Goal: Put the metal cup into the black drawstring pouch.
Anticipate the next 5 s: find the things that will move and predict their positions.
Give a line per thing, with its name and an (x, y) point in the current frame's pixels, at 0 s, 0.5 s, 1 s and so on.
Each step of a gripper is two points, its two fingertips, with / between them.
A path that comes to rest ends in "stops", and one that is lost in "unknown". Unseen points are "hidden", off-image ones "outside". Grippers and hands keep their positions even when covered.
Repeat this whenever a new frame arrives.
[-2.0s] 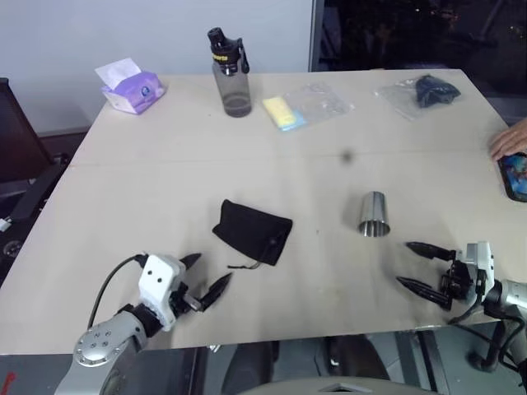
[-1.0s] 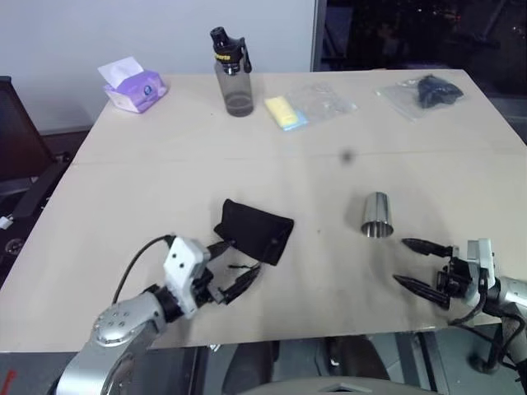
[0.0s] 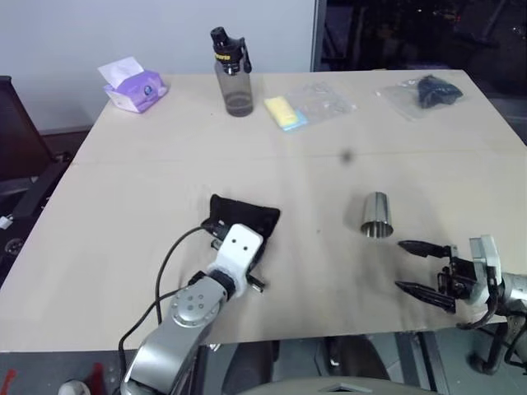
black drawstring pouch: (245, 226) (256, 212) (266, 202) (280, 190) (285, 197) (282, 193) (280, 204) (277, 214) (278, 214) (276, 204) (282, 196)
metal cup: (375, 215) (375, 215) (385, 212) (370, 180) (329, 188) (338, 198) (356, 179) (357, 192) (352, 197) (349, 211) (328, 230)
left gripper: (254, 228)/(265, 235) (267, 211)/(273, 215) (276, 200)/(280, 203) (290, 193)/(293, 197) (306, 192)/(309, 195) (300, 197)/(302, 202) (291, 211)/(294, 216) (275, 207)/(289, 244) (279, 207)/(295, 239) (282, 220)/(285, 224) (288, 204)/(290, 208)
right gripper: (394, 282)/(397, 243) (382, 246)/(401, 223) (387, 225)/(399, 212) (376, 187)/(383, 176) (336, 190)/(341, 180) (346, 198)/(350, 189) (367, 181)/(372, 171) (367, 193)/(372, 184) (362, 199)/(367, 189) (357, 210)/(361, 201) (334, 228)/(337, 218)

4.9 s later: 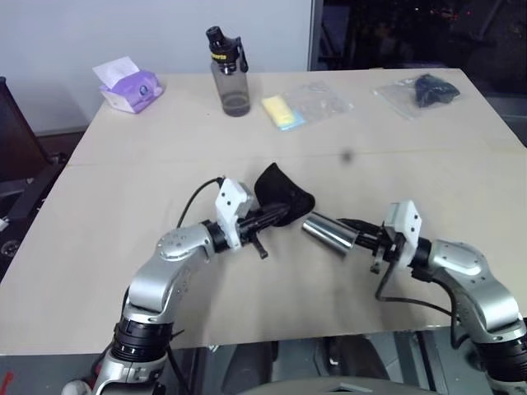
black drawstring pouch: (282, 196) (282, 195) (270, 183) (259, 172) (271, 166) (268, 161) (273, 137) (271, 144) (268, 159) stops
metal cup: (330, 233) (318, 220) (317, 205) (317, 191) (311, 190) (302, 193) (295, 162) (297, 164) (304, 179) (306, 180) (326, 186)
left gripper: (287, 205)/(290, 209) (290, 198)/(292, 202) (294, 195)/(296, 198) (299, 191)/(301, 194) (298, 170)/(300, 174) (299, 170)/(301, 173) (309, 169)/(311, 172) (306, 154)/(308, 157) (285, 123)/(287, 127) (260, 162)/(279, 189) (273, 153)/(289, 169)
right gripper: (336, 230)/(338, 220) (326, 220)/(330, 209) (324, 207)/(329, 198) (322, 195)/(327, 187) (317, 189)/(322, 179) (309, 190)/(314, 180) (301, 172)/(306, 165) (302, 172)/(307, 167) (309, 187)/(314, 180) (311, 189)/(316, 183) (329, 195)/(334, 188)

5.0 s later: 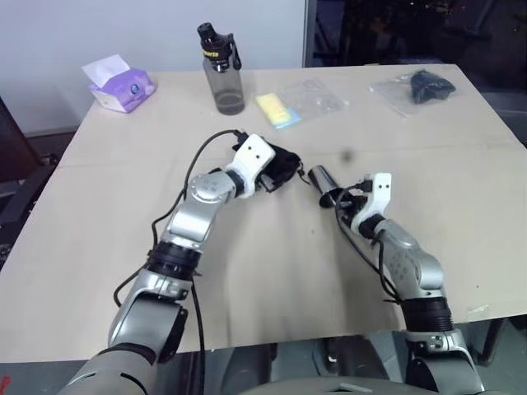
black drawstring pouch: (268, 161) (268, 155) (279, 132) (287, 152) (293, 155) (281, 134) (282, 150) (284, 136) (286, 127) (290, 119) (298, 114)
metal cup: (326, 186) (327, 184) (308, 178) (316, 158) (313, 163) (313, 186) (317, 168) (319, 163) (322, 157) (316, 145) (321, 133)
left gripper: (273, 153)/(289, 169) (277, 147)/(282, 151) (296, 143)/(299, 147) (294, 137)/(296, 141) (294, 131)/(297, 135) (297, 131)/(301, 136) (298, 142)/(301, 146) (304, 151)/(306, 154) (311, 153)/(313, 156) (315, 151)/(317, 155) (319, 148)/(321, 151)
right gripper: (329, 195)/(334, 188) (331, 194)/(337, 187) (313, 183)/(320, 174) (322, 167)/(330, 159) (322, 167)/(330, 158) (319, 186)/(324, 176) (323, 170)/(329, 159) (325, 167)/(332, 158) (326, 165)/(332, 158) (321, 151)/(328, 142) (323, 145)/(329, 137)

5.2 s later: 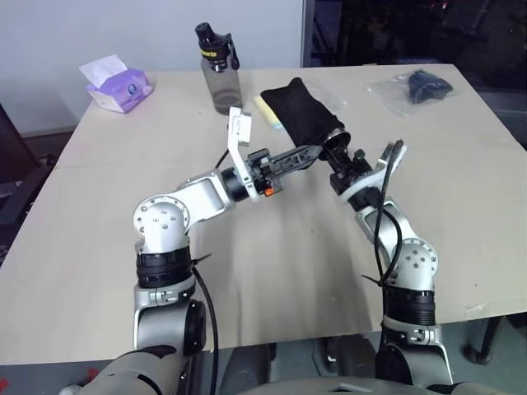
black drawstring pouch: (301, 114) (290, 136) (294, 137) (300, 149) (306, 156) (303, 158) (307, 163) (341, 163) (328, 161) (315, 159) (315, 157)
metal cup: (326, 128) (307, 146) (305, 147) (305, 154) (306, 160) (303, 162) (307, 167) (342, 165) (329, 164) (316, 164) (315, 160)
left gripper: (320, 146)/(322, 150) (319, 139)/(321, 143) (312, 136)/(314, 140) (304, 134)/(306, 138) (297, 132)/(299, 136) (297, 135)/(299, 139) (283, 146)/(288, 150) (255, 162)/(267, 168) (283, 128)/(291, 134) (311, 94)/(315, 100) (310, 108)/(316, 116)
right gripper: (325, 145)/(330, 139) (311, 150)/(318, 141) (312, 164)/(322, 151) (314, 190)/(328, 171) (323, 199)/(340, 177) (315, 174)/(331, 159) (338, 141)/(341, 135) (343, 67)/(347, 61) (314, 66)/(318, 60) (286, 65)/(290, 58) (283, 67)/(288, 61)

